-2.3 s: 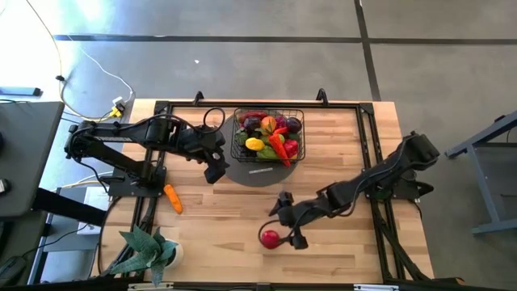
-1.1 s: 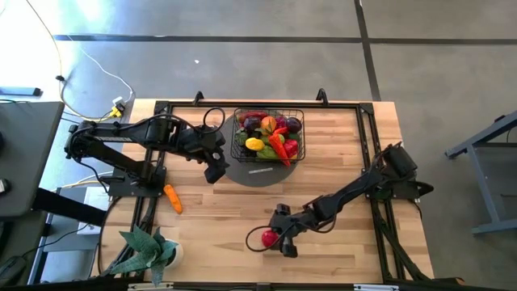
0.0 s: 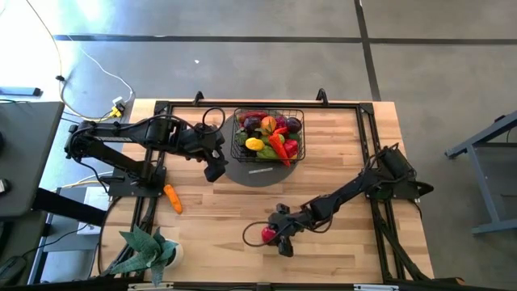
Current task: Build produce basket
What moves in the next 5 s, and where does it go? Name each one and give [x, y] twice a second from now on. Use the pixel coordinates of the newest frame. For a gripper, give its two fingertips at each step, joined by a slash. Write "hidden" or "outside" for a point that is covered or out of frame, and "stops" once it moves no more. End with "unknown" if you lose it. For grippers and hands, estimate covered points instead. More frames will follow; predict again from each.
red pomegranate: [271, 235] [271, 193] [272, 151] [281, 138] [284, 138] [289, 143] [293, 149] stops
robot's left gripper: [221, 149]/[228, 163] [222, 147]/[227, 161] [222, 148]/[227, 162] [222, 147]/[226, 162] [216, 145]/[221, 160] [209, 150]/[219, 161] [198, 172]/[211, 178] [184, 190]/[199, 190] [172, 197]/[187, 194] [165, 200]/[180, 196] [172, 205]/[186, 200]
robot's right gripper: [268, 244]/[267, 231] [257, 210]/[260, 198] [265, 160]/[272, 149] [277, 139]/[286, 130] [279, 141]/[287, 132] [280, 144]/[289, 132] [279, 146]/[289, 132] [278, 147]/[288, 132] [279, 147]/[288, 132] [278, 147]/[288, 132] [275, 144]/[284, 129]

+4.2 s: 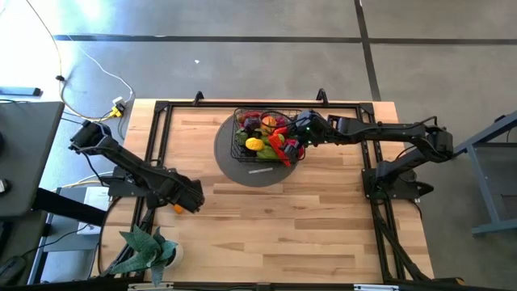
long orange pepper: [173, 198] [174, 198] [175, 197] [177, 197] hidden [221, 148] [236, 135] [244, 137] [249, 144] [254, 149] [254, 148]
small yellow pepper: [254, 144] [254, 144] [254, 144] [254, 144] [254, 144] [254, 144] [254, 144] hidden hidden [243, 152] [242, 153]
robot's left gripper: [170, 199]/[185, 195] [167, 202]/[181, 198] [171, 204]/[185, 200] [179, 201]/[183, 201] [195, 192]/[198, 193] [216, 163]/[218, 164] [239, 143]/[240, 144] [246, 139]/[247, 141] [247, 144]/[250, 149] [243, 133]/[247, 141] [240, 147]/[243, 156]
robot's right gripper: [279, 147]/[288, 132] [278, 147]/[287, 131] [275, 144]/[284, 129] [275, 141]/[286, 126] [275, 140]/[287, 126] [275, 137]/[287, 125] [276, 130]/[291, 121] [275, 129]/[290, 121] [275, 129]/[290, 121] [274, 132]/[288, 123] [265, 140]/[276, 127]

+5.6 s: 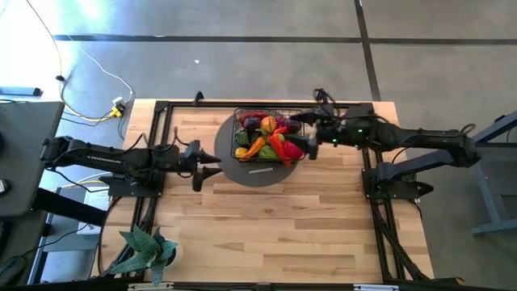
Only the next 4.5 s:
robot's left gripper: [223, 161]/[224, 169] [213, 163]/[213, 171] stops
robot's right gripper: [283, 135]/[288, 118] [310, 130]/[315, 113] [338, 121]/[345, 104] [335, 135]/[340, 120] [327, 148]/[332, 134] [325, 153]/[331, 139] [324, 156]/[329, 143] stops

